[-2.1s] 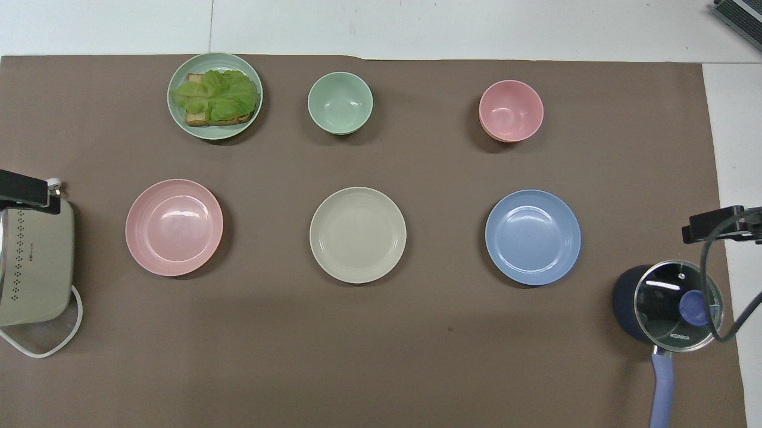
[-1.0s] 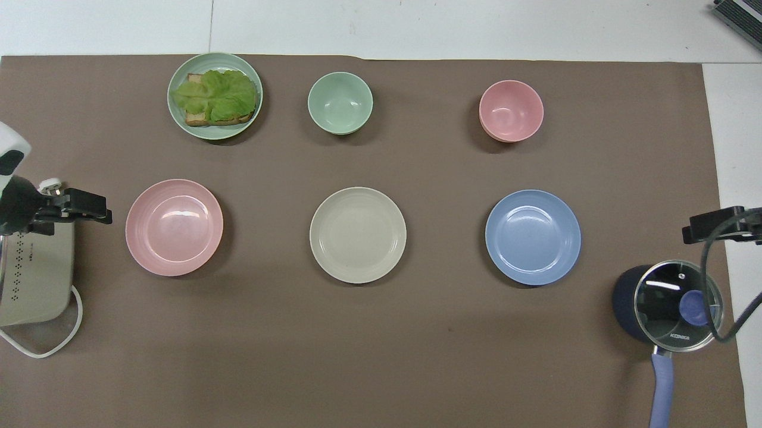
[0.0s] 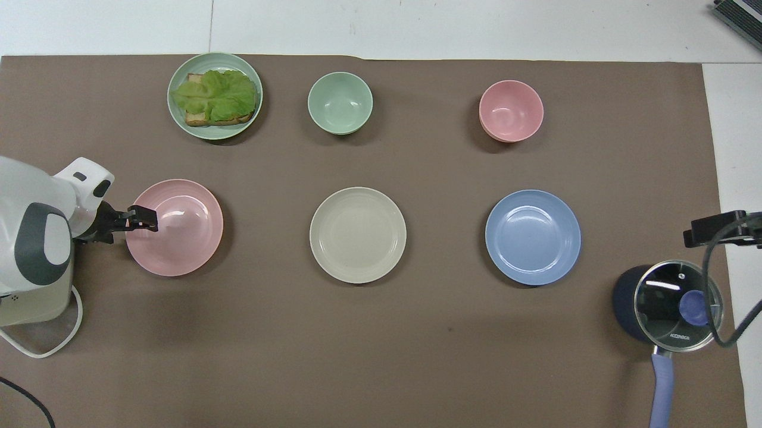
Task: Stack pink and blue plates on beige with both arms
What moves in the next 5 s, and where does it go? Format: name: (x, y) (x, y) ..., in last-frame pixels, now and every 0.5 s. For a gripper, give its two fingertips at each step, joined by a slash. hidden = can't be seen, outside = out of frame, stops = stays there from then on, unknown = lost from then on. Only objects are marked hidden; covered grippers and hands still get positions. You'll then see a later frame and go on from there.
pink plate: (174, 227) (174, 227) (177, 225) (191, 218) (255, 195) (325, 201) (350, 220) (354, 228) stops
robot's left gripper: (153, 226)/(111, 238) (153, 233)/(125, 242) (134, 234)/(130, 235) (119, 222)/(117, 222) (206, 206)/(204, 207) (282, 219)/(279, 220) (313, 239)/(311, 240) (315, 240)/(310, 243) (323, 224)/(290, 240) (234, 191)/(184, 200) (118, 181)/(56, 183)
robot's right gripper: (758, 240)/(691, 239) (758, 240)/(691, 239) (758, 240)/(691, 239) (759, 240)/(691, 239) (758, 241)/(691, 240) (758, 241)/(691, 240) (758, 241)/(691, 240) (759, 241)/(691, 240) (761, 240)/(694, 238) (747, 222)/(682, 221) (668, 214)/(617, 217)

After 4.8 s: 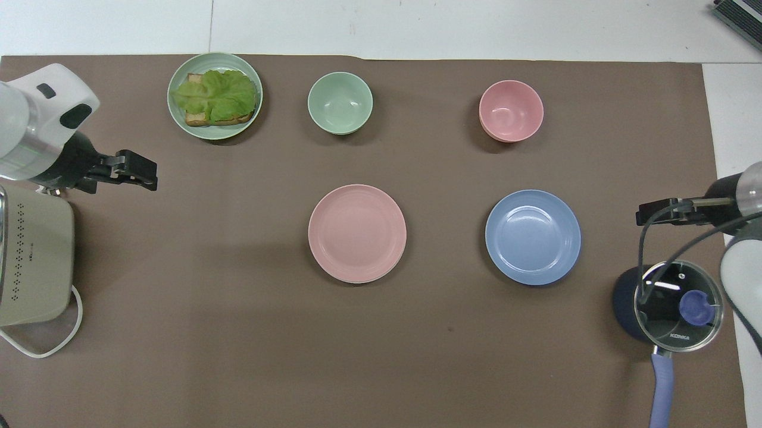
blue plate: (532, 237) (532, 237) (532, 237) (532, 237) (543, 232) (519, 219) (450, 211) (388, 217) (360, 223) stops
robot's left gripper: (151, 182)/(94, 186) (93, 186)/(26, 189) stops
robot's right gripper: (702, 218)/(645, 218) (638, 218)/(593, 223) (611, 232)/(572, 239) (588, 240)/(574, 241) (586, 232)/(584, 232) (597, 207)/(594, 207) (491, 209)/(489, 209) (417, 230)/(415, 230) (403, 233)/(401, 233) (404, 234)/(402, 233) (412, 235)/(399, 232)

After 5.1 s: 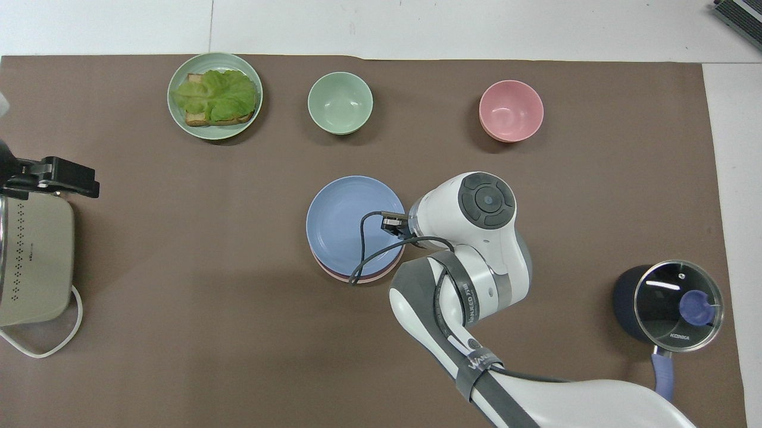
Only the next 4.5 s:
robot's right gripper: (414, 235)/(396, 231) (462, 200)/(418, 190) (545, 182)/(497, 174) (617, 206)/(565, 197) (701, 209)/(647, 201) (758, 210)/(691, 203) (754, 213)/(686, 207) (740, 227)/(673, 223) (742, 228)/(675, 224) (745, 231)/(677, 227)

